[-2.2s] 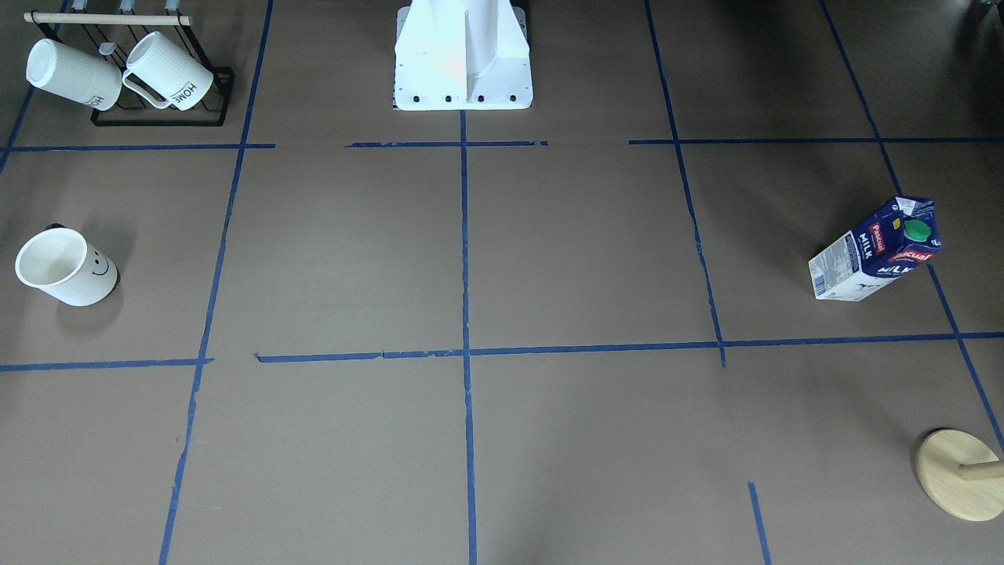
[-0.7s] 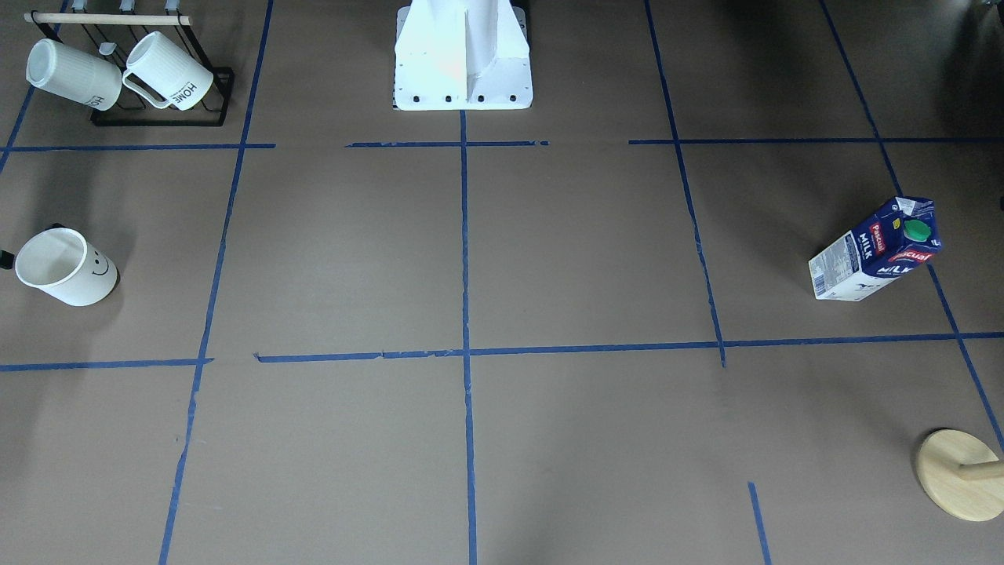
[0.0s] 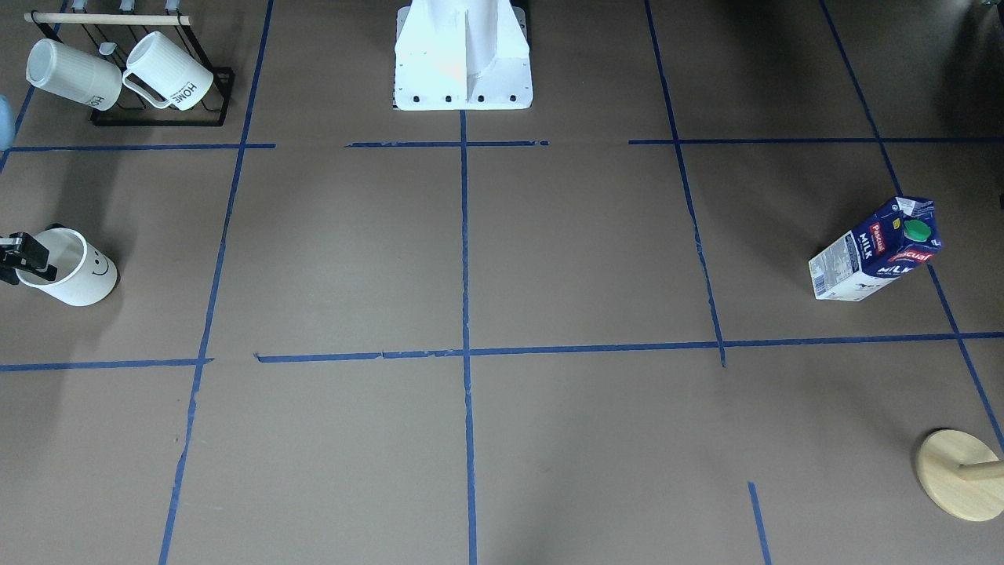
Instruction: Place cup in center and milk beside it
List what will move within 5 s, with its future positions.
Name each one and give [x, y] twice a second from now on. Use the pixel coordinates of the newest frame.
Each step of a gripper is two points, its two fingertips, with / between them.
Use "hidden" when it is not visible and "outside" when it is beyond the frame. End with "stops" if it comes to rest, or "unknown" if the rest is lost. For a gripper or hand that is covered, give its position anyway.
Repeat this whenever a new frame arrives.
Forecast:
white cup with black handle: [66, 265] [188, 265] [320, 276] [439, 302] [443, 304] stops
blue and white milk carton: [875, 251] [875, 251] [875, 251] [875, 251] [875, 251] [875, 251] [868, 255] [857, 260] [828, 266] [706, 276] [584, 287]
robot's left gripper: outside/[993, 204] outside/[993, 203] outside/[991, 202] outside/[990, 198] outside/[973, 198] [955, 218]/[897, 210] [932, 225]/[874, 219] [905, 230]/[852, 226] [849, 241]/[823, 239] [615, 241]/[588, 237] [522, 274]/[496, 269]
robot's right gripper: [52, 276]/[15, 280] [80, 272]/[75, 273] [316, 276]/[312, 276] [419, 301]/[415, 300] [427, 299]/[401, 295] [213, 310]/[155, 303] [129, 307]/[70, 305] [124, 308]/[65, 305] stops

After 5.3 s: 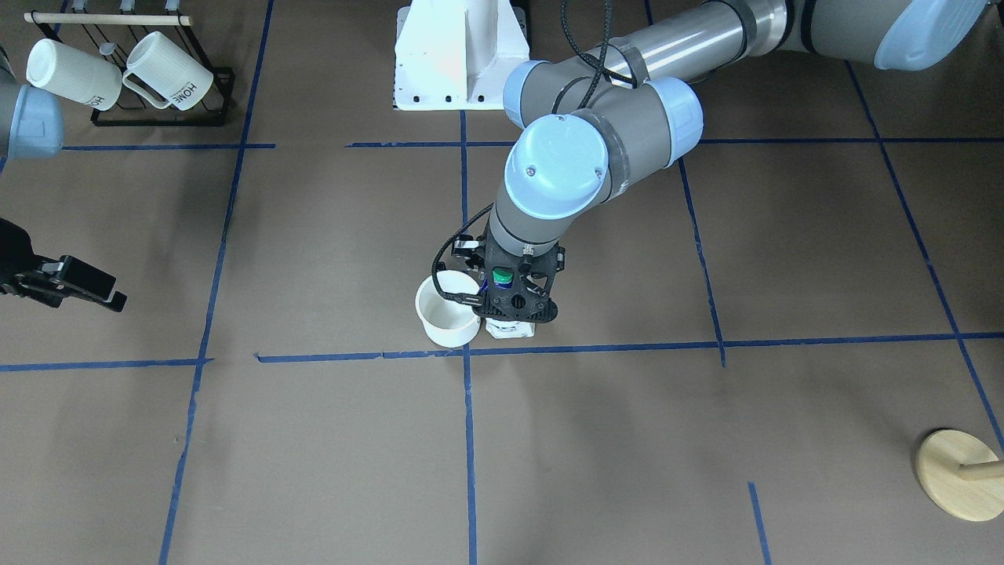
robot's left gripper: [509, 276]/[482, 273] [522, 275]/[465, 269] [564, 268]/[497, 258] [771, 255]/[704, 238] outside/[967, 247] outside outside outside outside outside outside
robot's right gripper: [120, 304]/[61, 301] [120, 304]/[61, 300] [116, 304]/[58, 301] [9, 315]/outside outside outside outside stops

